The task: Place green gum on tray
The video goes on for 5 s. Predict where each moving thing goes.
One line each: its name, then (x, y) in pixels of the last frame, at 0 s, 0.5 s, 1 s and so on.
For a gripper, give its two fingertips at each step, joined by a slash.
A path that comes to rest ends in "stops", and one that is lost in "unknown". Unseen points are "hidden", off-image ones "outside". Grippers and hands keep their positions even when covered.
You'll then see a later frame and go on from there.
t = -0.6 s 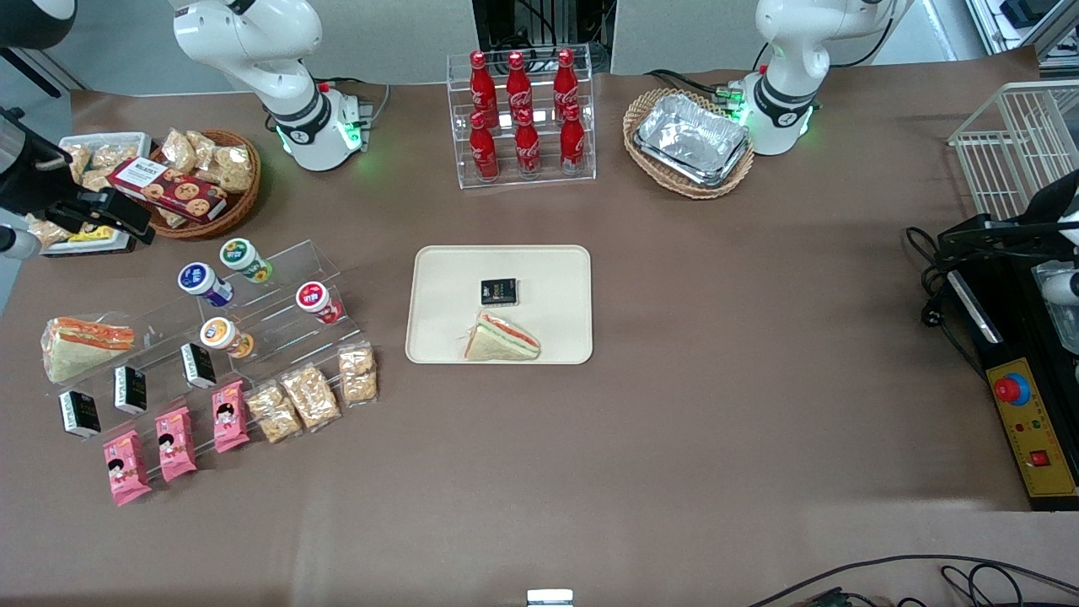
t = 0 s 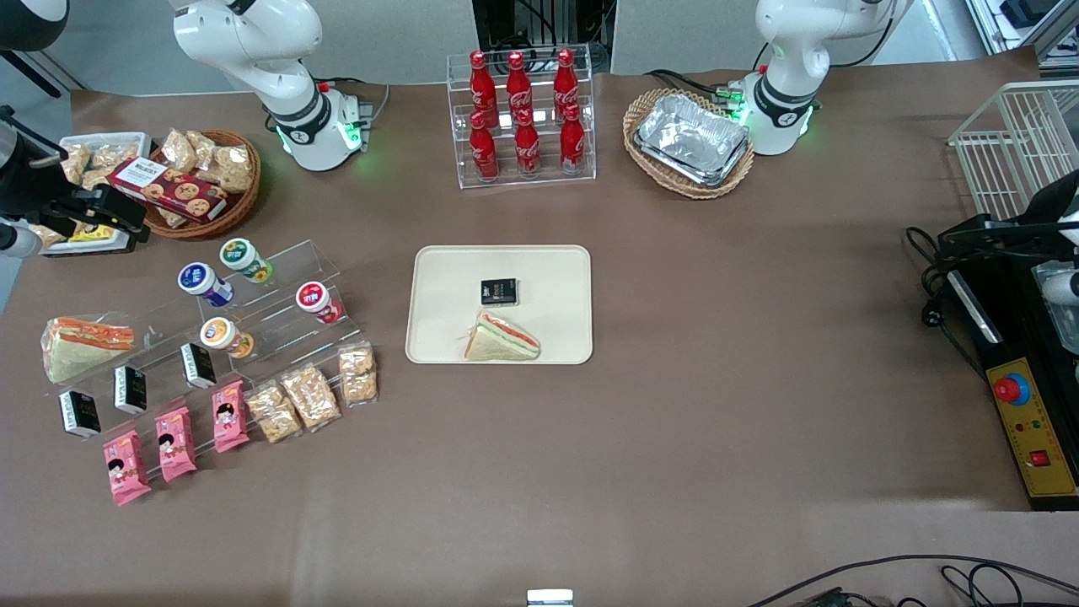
green gum bottle: (246, 260) (246, 260) (246, 260) (246, 260) (246, 260) (246, 260) (246, 260) (246, 260) (246, 261) (246, 263) (223, 245)
gripper: (80, 231)/(147, 236) (109, 228)/(171, 231) (151, 220)/(207, 221) (177, 232)/(228, 236) (202, 241)/(249, 246) (214, 243)/(258, 249) (218, 247)/(261, 253) (221, 253)/(264, 258) (230, 257)/(261, 262) (232, 258)/(259, 263) (211, 241)/(238, 248)

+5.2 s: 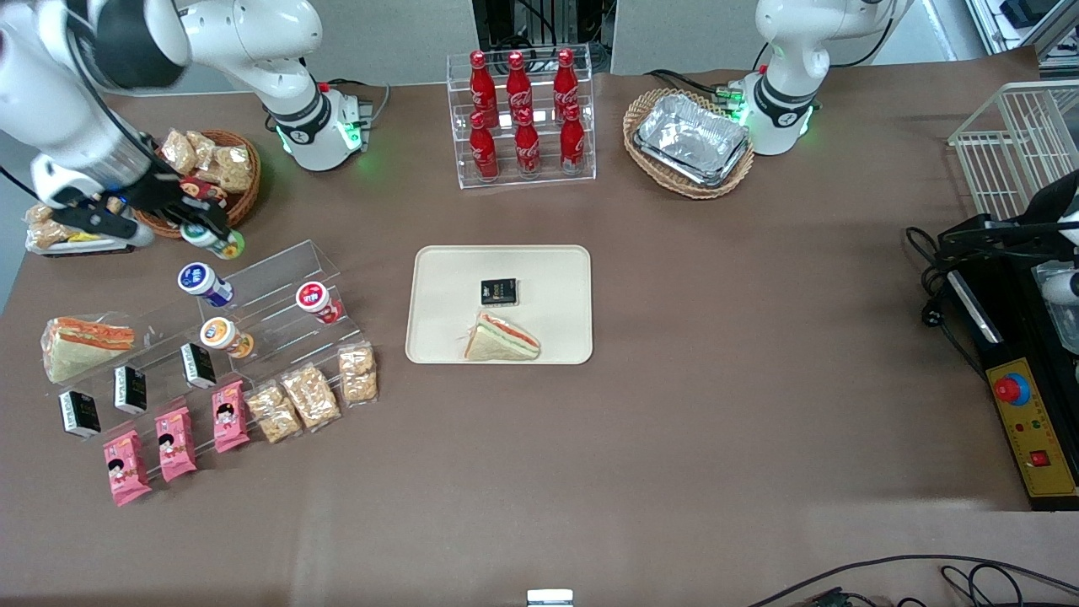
green gum bottle: (214, 238) (199, 209) (296, 201) (355, 219) (404, 243) (427, 263) (433, 272) stops
gripper: (198, 230)/(227, 236) (179, 199)/(213, 205) (283, 185)/(317, 195) (377, 222)/(405, 235) (413, 239)/(436, 251) (421, 255)/(441, 267) (427, 265)/(447, 277) (421, 260)/(452, 279) (422, 263)/(453, 282) (388, 265)/(426, 283) (347, 234)/(398, 251)

